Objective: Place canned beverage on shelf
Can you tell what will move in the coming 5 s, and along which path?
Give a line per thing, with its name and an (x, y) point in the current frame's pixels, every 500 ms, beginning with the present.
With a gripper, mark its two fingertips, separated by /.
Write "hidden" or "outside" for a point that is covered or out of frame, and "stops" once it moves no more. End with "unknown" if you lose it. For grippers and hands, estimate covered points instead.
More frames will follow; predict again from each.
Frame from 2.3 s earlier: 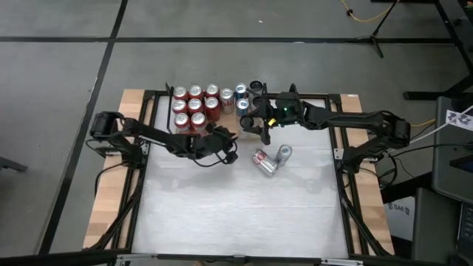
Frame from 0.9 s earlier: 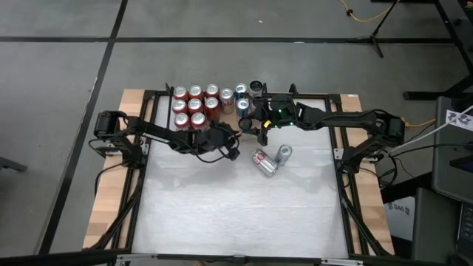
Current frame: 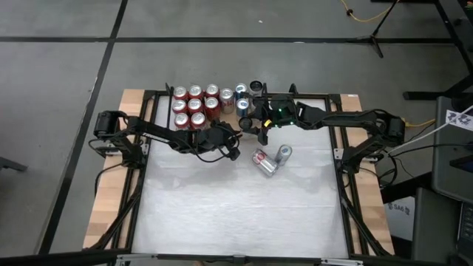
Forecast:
robot's right gripper: (243, 130)/(244, 119) (243, 133)/(244, 118) (242, 132)/(244, 118) (242, 132)/(244, 117) (241, 131)/(243, 116) (241, 130)/(243, 115) (239, 129)/(241, 113) (239, 129)/(241, 113) (238, 126)/(239, 111) (242, 123)/(243, 107) (244, 132)/(243, 116)

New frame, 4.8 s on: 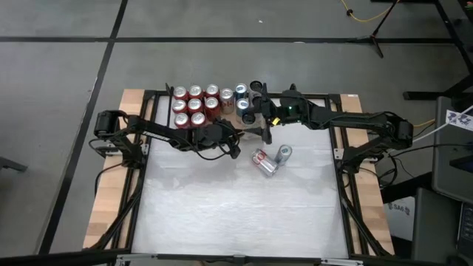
robot's left gripper: (243, 131)/(245, 134) (243, 126)/(244, 129) (239, 125)/(241, 127) (238, 126)/(240, 128) (240, 124)/(241, 126) (237, 119)/(239, 121) (237, 118)/(239, 120) (243, 121)/(245, 123) (248, 124)/(250, 126) (247, 132)/(249, 134) (246, 160)/(247, 163)
robot's right gripper: (243, 129)/(244, 113) (244, 132)/(243, 116) (244, 132)/(243, 116) (247, 138)/(247, 122) (247, 136)/(248, 120) (252, 135)/(252, 118) (255, 134)/(255, 117) (255, 135)/(255, 118) (255, 135)/(255, 118) (261, 139)/(260, 122) (281, 167)/(275, 149)

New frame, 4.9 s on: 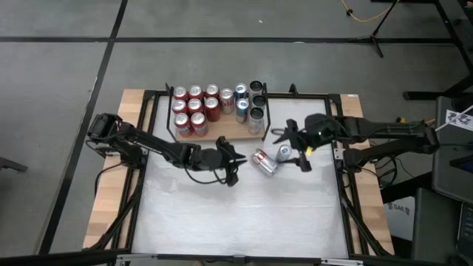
robot's left gripper: (246, 155)/(247, 158) (245, 166)/(246, 169) (245, 161)/(246, 164) stops
robot's right gripper: (278, 162)/(273, 144) (288, 166)/(283, 149) (291, 165)/(281, 151) (291, 160)/(282, 145) (289, 161)/(280, 147) (288, 162)/(280, 148) (288, 161)/(280, 146) (288, 160)/(281, 145) (288, 159)/(281, 146) (287, 155)/(283, 144) (286, 150)/(288, 139)

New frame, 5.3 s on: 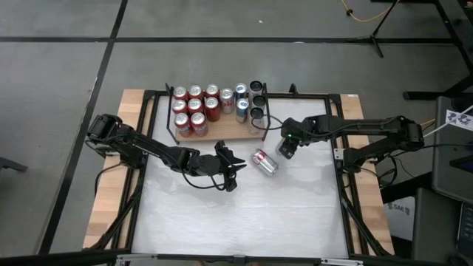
robot's right gripper: (285, 145)/(291, 136) (283, 143)/(292, 138) (283, 143)/(292, 138) (283, 143)/(292, 138) (283, 144)/(292, 138) (281, 144)/(293, 137) (279, 144)/(291, 136) (283, 140)/(287, 124) (288, 147)/(281, 131) (287, 152)/(279, 138) (286, 151)/(278, 136)

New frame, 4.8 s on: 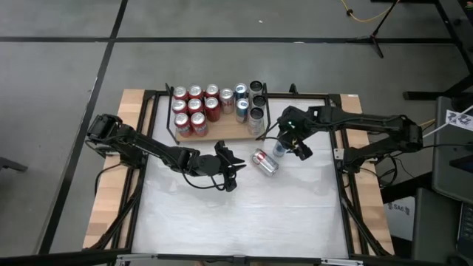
slim blue and silver can: (281, 146) (281, 146) (281, 146) (281, 146) (281, 146) (281, 146) (281, 146) (281, 146) (283, 142) (280, 134) (265, 142)
robot's right gripper: (286, 152)/(278, 138) (287, 147)/(280, 132) (286, 149)/(279, 134) (285, 152)/(278, 138) (284, 152)/(277, 139) (284, 151)/(278, 137) (284, 149)/(279, 135) (284, 150)/(279, 136) (284, 147)/(281, 137) (285, 134)/(284, 123) (268, 143)/(266, 131)

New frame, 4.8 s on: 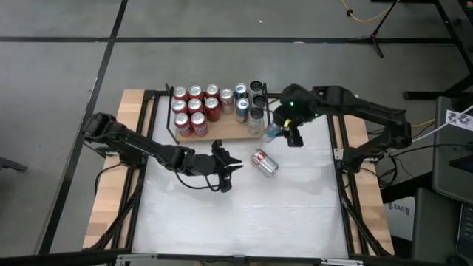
slim blue and silver can: (273, 132) (254, 157) (247, 170) stops
robot's left gripper: (243, 162)/(244, 165) (232, 172)/(233, 175) (229, 178)/(229, 182) (227, 182)/(227, 186) (227, 182)/(227, 186) (227, 182)/(227, 186) (232, 179)/(232, 183) (242, 159)/(243, 169) (260, 155)/(262, 170) (253, 159)/(256, 173) (253, 159)/(256, 172)
robot's right gripper: (277, 134)/(275, 122) (258, 160)/(255, 147) (251, 174)/(248, 163) (248, 175)/(245, 164) (248, 175)/(245, 164) (248, 177)/(245, 162) (254, 173)/(250, 156) (283, 154)/(281, 136) (297, 152)/(297, 135) (296, 159)/(297, 143) (294, 158)/(295, 142)

